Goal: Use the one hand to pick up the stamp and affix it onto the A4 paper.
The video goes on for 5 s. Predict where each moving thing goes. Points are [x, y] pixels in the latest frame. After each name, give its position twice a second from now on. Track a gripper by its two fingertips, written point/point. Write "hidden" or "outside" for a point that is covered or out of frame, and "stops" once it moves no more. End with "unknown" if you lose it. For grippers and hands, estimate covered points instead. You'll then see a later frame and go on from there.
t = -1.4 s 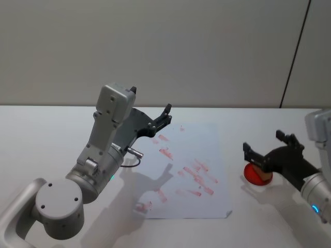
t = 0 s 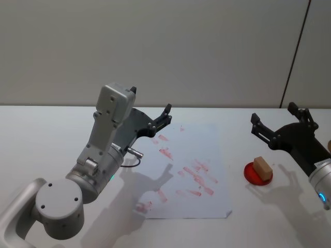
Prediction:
wooden block stamp: [263, 169] [263, 169] [263, 169] [263, 169] [263, 169] [263, 169] [263, 169] [264, 168] [263, 167] [255, 156] [230, 133]
robot's right gripper: [253, 119]/[287, 108] [253, 119]/[287, 108] [257, 128]/[292, 118] [262, 150]/[295, 140] [253, 163]/[284, 153] [247, 171]/[277, 161] [248, 171]/[272, 163] [255, 170]/[264, 167] [256, 169]/[262, 167] [250, 158]/[257, 156] [220, 131]/[227, 128]

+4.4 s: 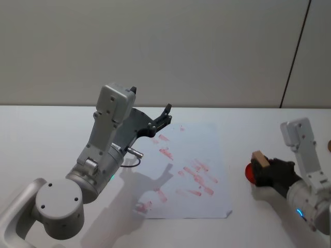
wooden block stamp: [261, 162] [234, 133] [214, 135] [197, 138] [196, 148] [200, 149] [200, 138] [214, 119] [244, 125] [261, 142] [268, 154]
robot's right gripper: [253, 163]/[259, 161] [225, 133]/[232, 131] [203, 132]/[209, 129] [189, 139]/[195, 136] [191, 150]/[197, 148] [195, 154]/[201, 151] [194, 143]/[200, 141] [203, 113]/[210, 112] [240, 125]/[247, 124] [255, 147]/[262, 145] [260, 156]/[267, 154]

